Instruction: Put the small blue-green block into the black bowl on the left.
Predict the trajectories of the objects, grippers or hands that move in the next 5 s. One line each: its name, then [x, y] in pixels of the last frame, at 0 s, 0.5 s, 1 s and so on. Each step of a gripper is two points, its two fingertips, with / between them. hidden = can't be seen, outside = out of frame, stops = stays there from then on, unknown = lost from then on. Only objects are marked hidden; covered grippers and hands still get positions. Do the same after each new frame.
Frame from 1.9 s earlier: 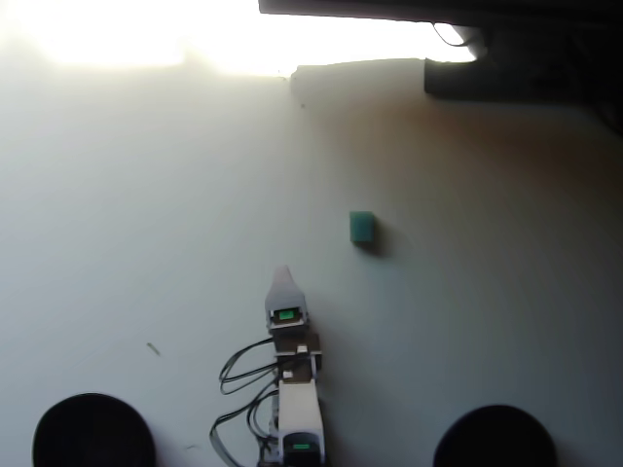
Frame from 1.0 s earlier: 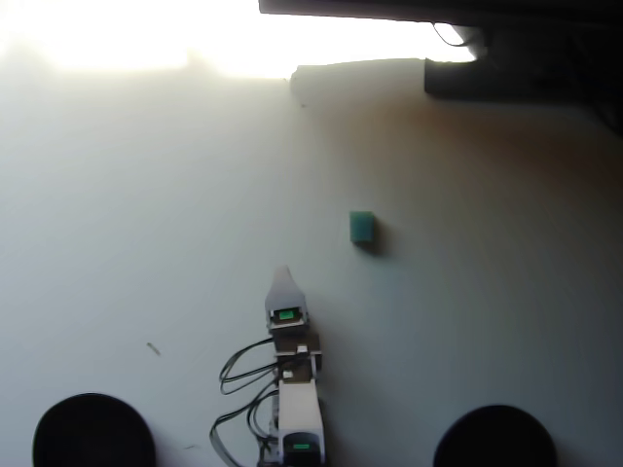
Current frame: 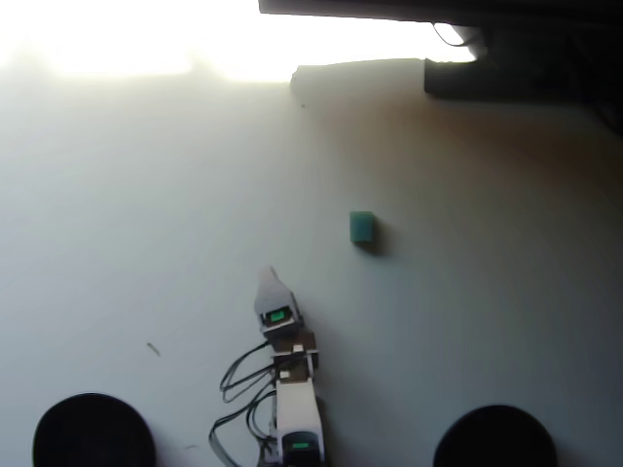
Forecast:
small blue-green block: [362, 227] [362, 227] [364, 227] [369, 227] [344, 238] [283, 272] [207, 329] [144, 388] [112, 430] [97, 455] hidden
gripper: [272, 262]/[281, 292] [312, 252]/[328, 281] [341, 208]/[361, 233] [351, 192]/[369, 213] [344, 202]/[351, 208] [267, 252]/[273, 258] [215, 332]/[223, 338] [147, 384]/[157, 388] [129, 434]/[140, 434] [114, 454]/[126, 454] [100, 455]/[128, 452]

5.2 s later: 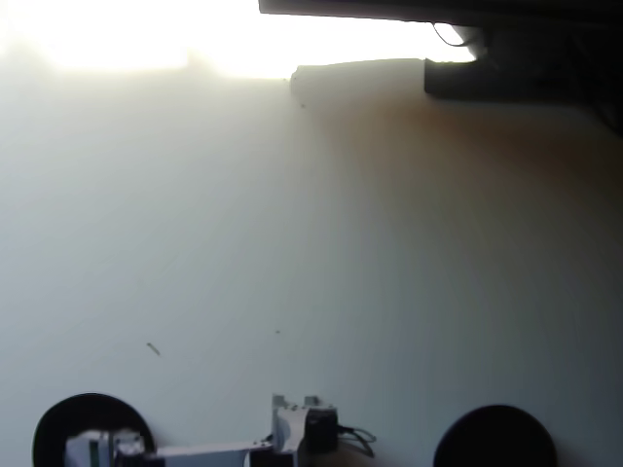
gripper: [96, 443]/[128, 441] [134, 343]/[167, 360] [242, 270]/[257, 300] [283, 281]/[289, 315] [278, 265]/[278, 294] [292, 269]/[290, 299] stops

